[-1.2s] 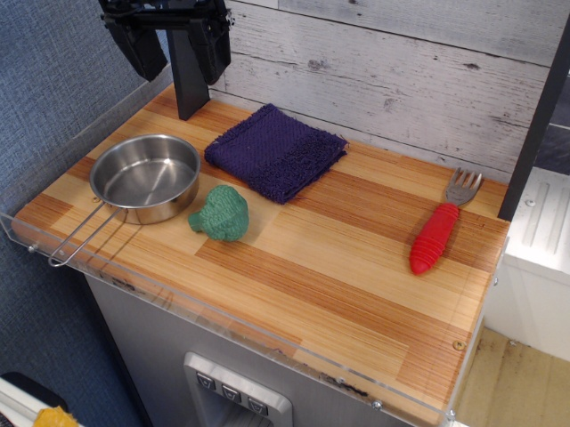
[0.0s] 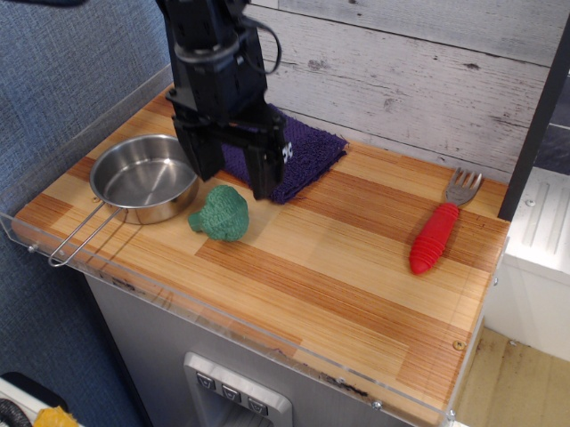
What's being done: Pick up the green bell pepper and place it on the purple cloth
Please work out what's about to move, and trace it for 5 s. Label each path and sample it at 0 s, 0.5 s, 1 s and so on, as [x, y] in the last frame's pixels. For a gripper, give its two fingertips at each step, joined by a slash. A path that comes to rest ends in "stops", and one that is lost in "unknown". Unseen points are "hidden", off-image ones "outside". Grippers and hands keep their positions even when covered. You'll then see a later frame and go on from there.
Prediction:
green toy broccoli: [222, 213] [223, 218] [225, 222] [227, 226] [231, 224] [235, 221] [234, 220] [230, 220] [228, 175] [232, 129] [257, 128]
black robot gripper: [208, 179]/[263, 198] [206, 191]/[259, 211] [204, 203]/[254, 223] [202, 215]/[250, 235] [209, 215]/[253, 235] [218, 212]/[257, 231] [217, 211]/[255, 229] [214, 210]/[251, 227] [210, 166]/[248, 180] [214, 122]/[251, 132] [239, 121]/[276, 131]

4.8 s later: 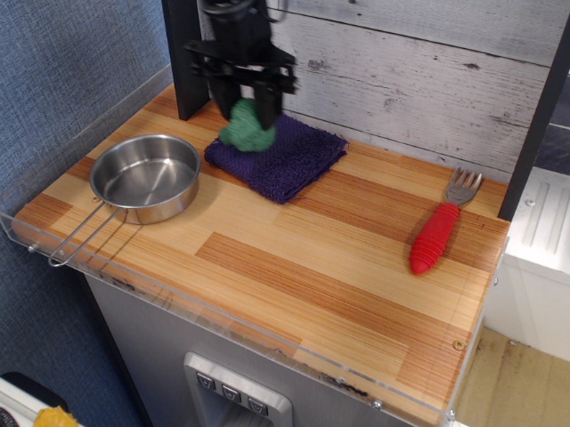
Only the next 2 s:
green toy broccoli: [249, 126] [269, 132] [277, 140] [279, 134] [280, 131]
black robot gripper: [231, 119]/[267, 129] [251, 124]/[288, 135] [255, 119]/[305, 133] [233, 95]/[295, 104] [220, 80]/[289, 87]

